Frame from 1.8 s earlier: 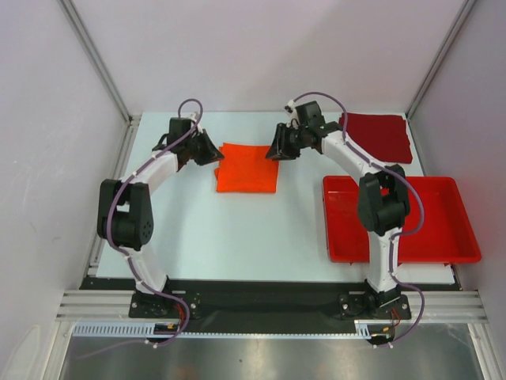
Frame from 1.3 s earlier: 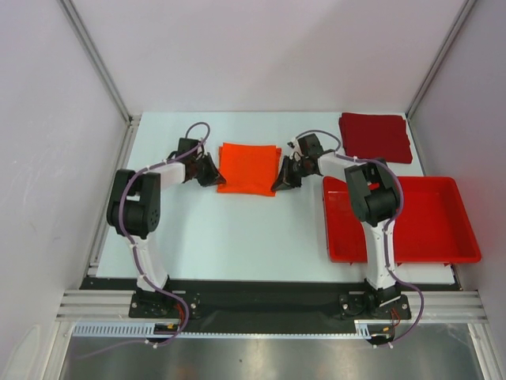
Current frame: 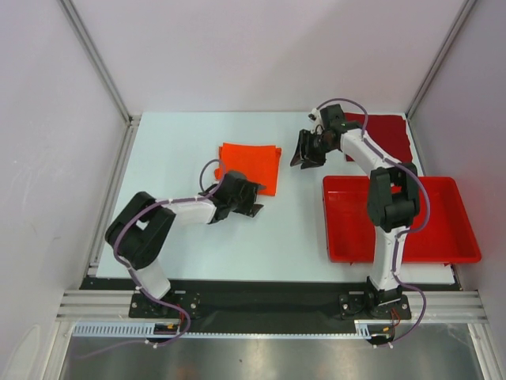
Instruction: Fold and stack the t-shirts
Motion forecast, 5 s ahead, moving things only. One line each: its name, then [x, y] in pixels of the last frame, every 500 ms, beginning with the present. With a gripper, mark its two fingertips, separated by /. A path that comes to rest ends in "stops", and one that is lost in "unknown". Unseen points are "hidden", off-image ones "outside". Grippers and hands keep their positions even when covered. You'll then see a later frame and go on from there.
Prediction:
orange folded t-shirt: [249, 169] [249, 169] [249, 168] [249, 167] [248, 165] [249, 166] [260, 164] [290, 153] [324, 137] [336, 126] [343, 123]
robot's left gripper: [262, 204]/[265, 188] [264, 195]/[265, 183] [263, 191]/[263, 190] [261, 185]/[261, 184] [262, 181]/[262, 180] [261, 184]/[261, 184] [263, 192]/[264, 183] [241, 191]/[249, 185] [231, 207]/[240, 204] [235, 214]/[243, 212] [236, 214]/[245, 212]
robot's right gripper: [292, 165]/[302, 167] [292, 163]/[301, 166] [283, 162]/[298, 169] [272, 164]/[286, 175] [268, 168]/[279, 180] [261, 165]/[269, 174] [270, 167]/[270, 167] [308, 147]/[308, 147] [335, 129]/[335, 129] [346, 115]/[346, 115] [352, 107]/[352, 107]

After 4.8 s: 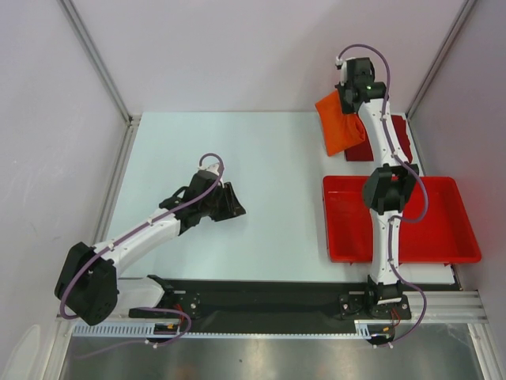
orange folded t-shirt: [341, 123] [347, 122] [356, 123] [359, 124] [362, 127] [364, 127] [366, 128] [372, 130] [376, 133] [379, 135] [380, 135]
robot's right gripper: [350, 109]/[350, 109] [354, 112]/[354, 112] [364, 109]/[364, 109] [369, 109]/[369, 109] [370, 113]/[370, 113] [377, 112]/[377, 112] [380, 112]/[380, 112] [390, 116]/[390, 116] [392, 123]/[392, 123] [393, 129]/[393, 129] [388, 131]/[407, 132]

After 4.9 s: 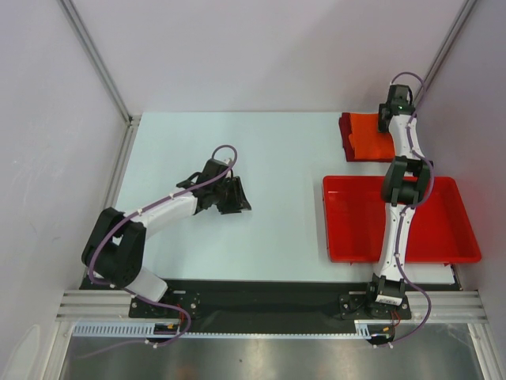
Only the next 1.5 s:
robot's left gripper: [241, 210]/[250, 208] [240, 204]/[248, 201] [226, 200]/[236, 197] [219, 212]/[232, 208]
robot's right gripper: [388, 132]/[404, 132] [392, 117]/[418, 117] [347, 96]/[374, 98] [307, 168]/[328, 173]

